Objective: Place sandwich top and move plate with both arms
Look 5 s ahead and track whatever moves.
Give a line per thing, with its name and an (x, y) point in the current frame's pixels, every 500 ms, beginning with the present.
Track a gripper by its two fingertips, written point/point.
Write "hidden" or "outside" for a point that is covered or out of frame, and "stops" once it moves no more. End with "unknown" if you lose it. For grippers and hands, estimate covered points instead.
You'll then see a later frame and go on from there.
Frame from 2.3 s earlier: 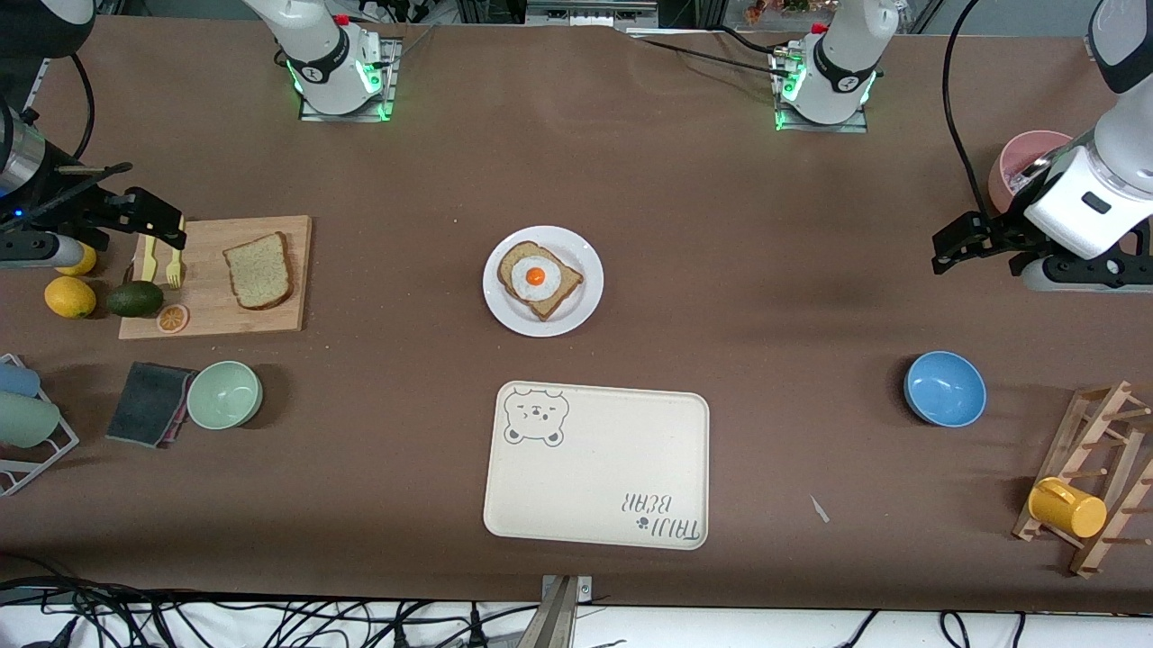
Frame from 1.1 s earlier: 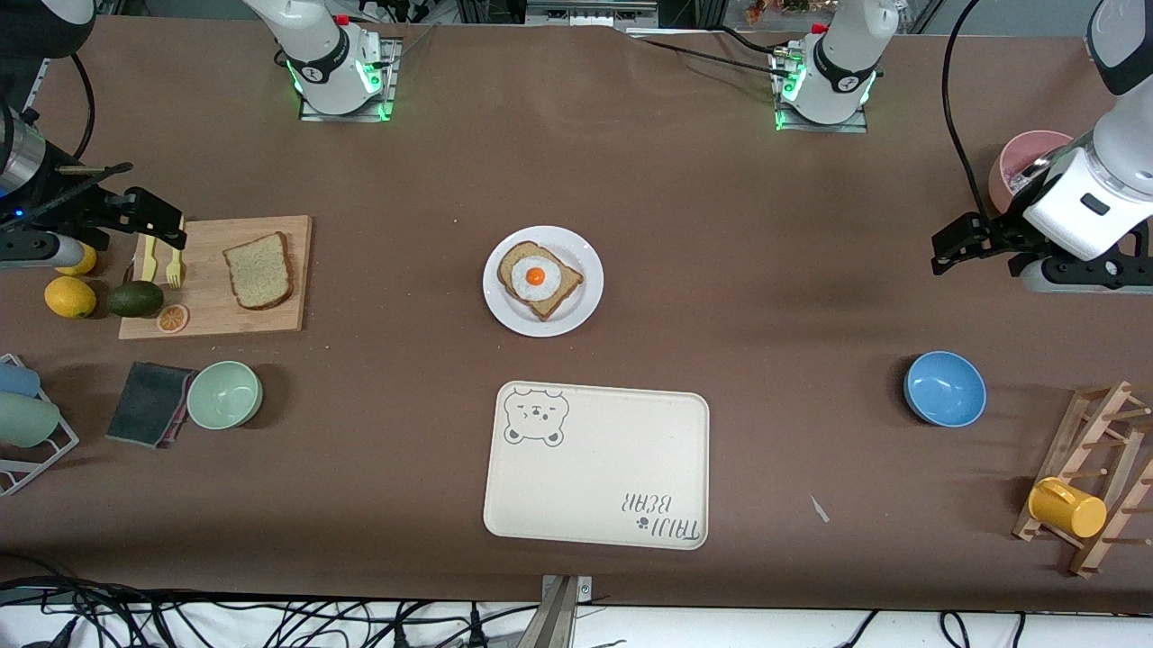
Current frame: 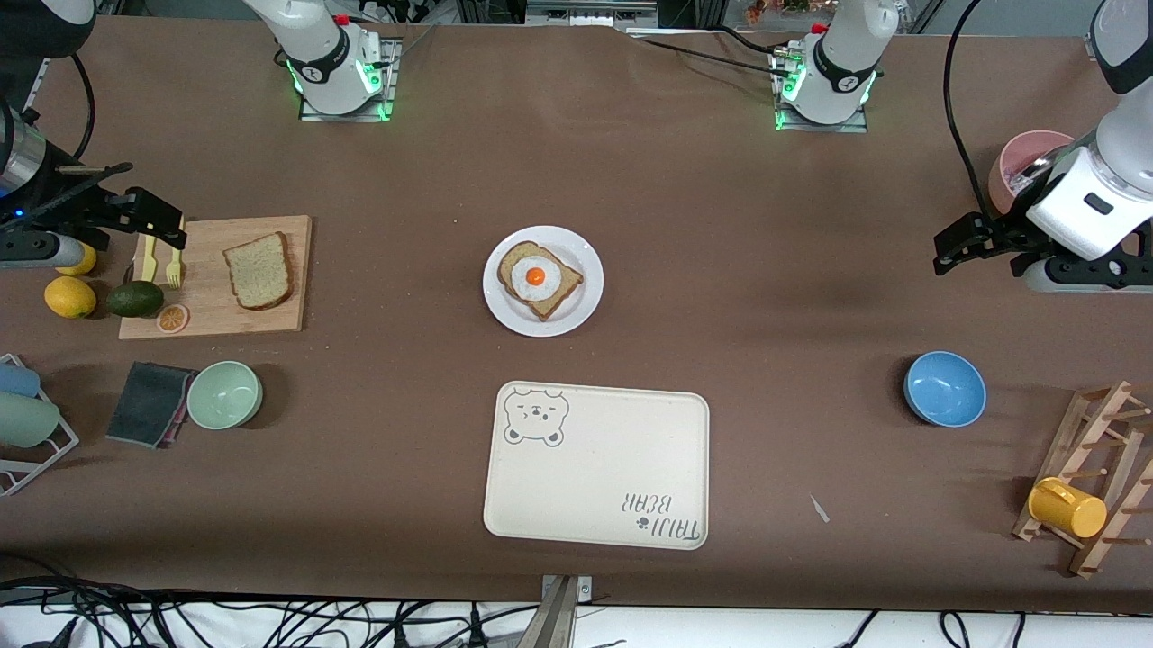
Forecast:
robot's right gripper: (110, 244)/(180, 243) (110, 244)/(180, 243) (111, 244)/(181, 243) (141, 256)/(208, 252) (217, 280)/(281, 275) (242, 281)/(297, 277) (249, 269)/(299, 263) (262, 269)/(299, 265) (279, 268)/(284, 267) (269, 268)/(272, 268) (291, 259)/(295, 259)

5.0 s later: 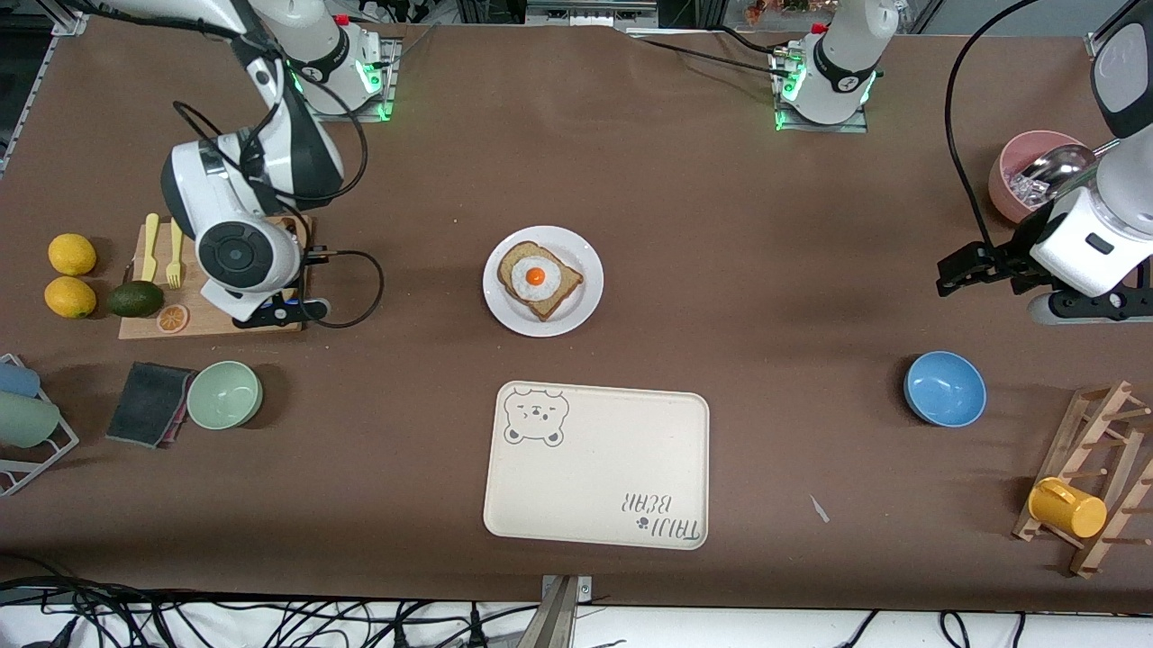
robot's left gripper: (941, 288)/(1009, 287) (940, 289)/(1009, 288) (942, 289)/(1010, 288) (942, 289)/(1010, 288) (938, 289)/(1007, 288) (911, 285)/(979, 287) (809, 270)/(863, 278) (704, 262)/(744, 279) (631, 282)/(664, 297) (588, 266)/(610, 278) (588, 263)/(603, 271)
robot's right gripper: (289, 259)/(293, 259) (427, 241)/(430, 241) (523, 245)/(526, 245) (553, 256)/(556, 255) (548, 266)/(578, 261) (494, 272)/(548, 269) (373, 271)/(435, 271) (237, 229)/(302, 232) (151, 226)/(221, 223) (147, 222)/(213, 220) (139, 222)/(205, 226)

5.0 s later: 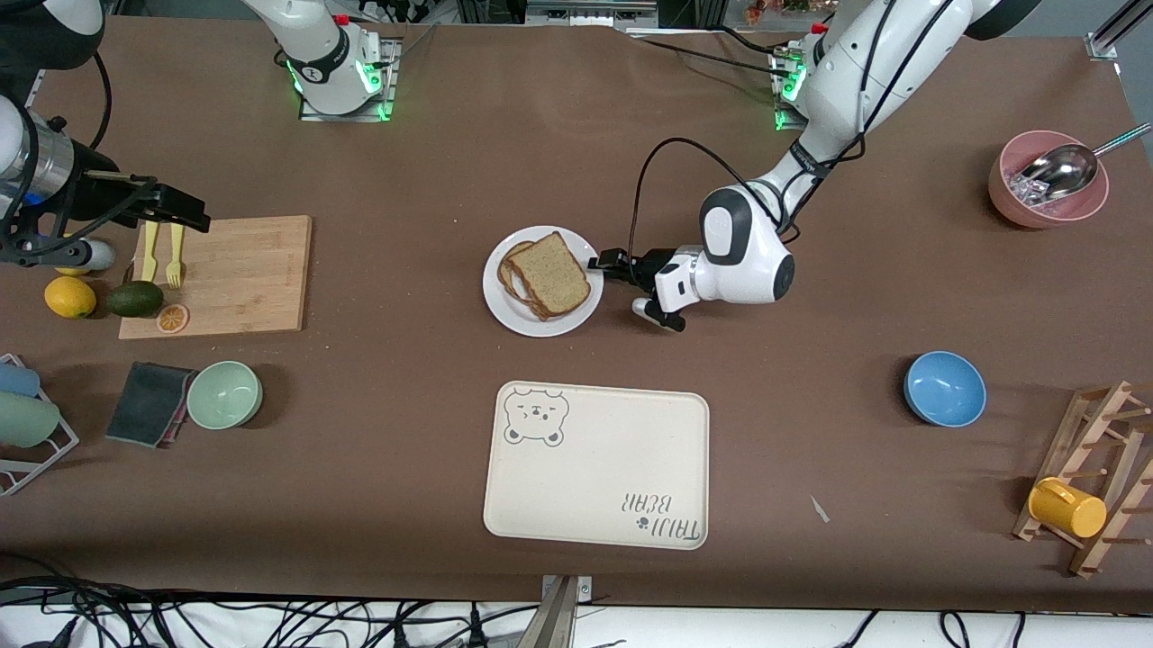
plain bread slice: (550, 274) (550, 274) (550, 274) (550, 273) (550, 272) (556, 291) (571, 332) (582, 388) (585, 428) (585, 439) (585, 443)
white round plate: (542, 281) (542, 281) (542, 281) (543, 281) (544, 281) (550, 301) (562, 343) (571, 400) (575, 440) (577, 449) (578, 451)
toast with fried egg: (539, 281) (539, 281) (539, 281) (539, 281) (539, 281) (543, 300) (554, 341) (562, 398) (567, 438) (570, 447) (571, 448)
robot's left gripper: (588, 263)/(603, 272) (583, 258)/(597, 265) (584, 261)/(591, 265) (582, 263)/(586, 266) (582, 266)/(583, 267) (594, 274)/(595, 274) (608, 315)/(609, 315) (615, 371)/(616, 371) (622, 417)/(623, 416) stops
robot's right gripper: (140, 221)/(205, 225) (124, 232)/(190, 237) (122, 237)/(189, 242) (128, 240)/(194, 244) stops

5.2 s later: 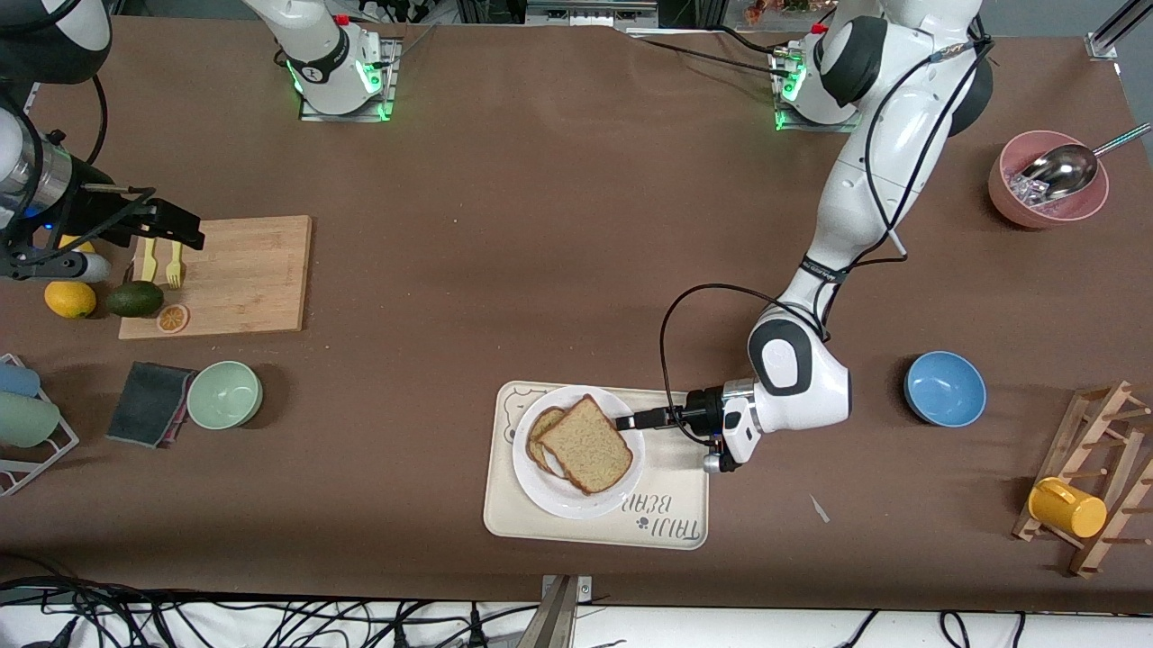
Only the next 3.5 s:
robot's left gripper: (616, 424)/(630, 423) (632, 424)/(659, 428) (657, 419)/(695, 428) (720, 402)/(767, 420) (795, 345)/(855, 367) (875, 270)/(948, 290) (937, 232)/(1008, 243) (933, 220)/(1005, 231)

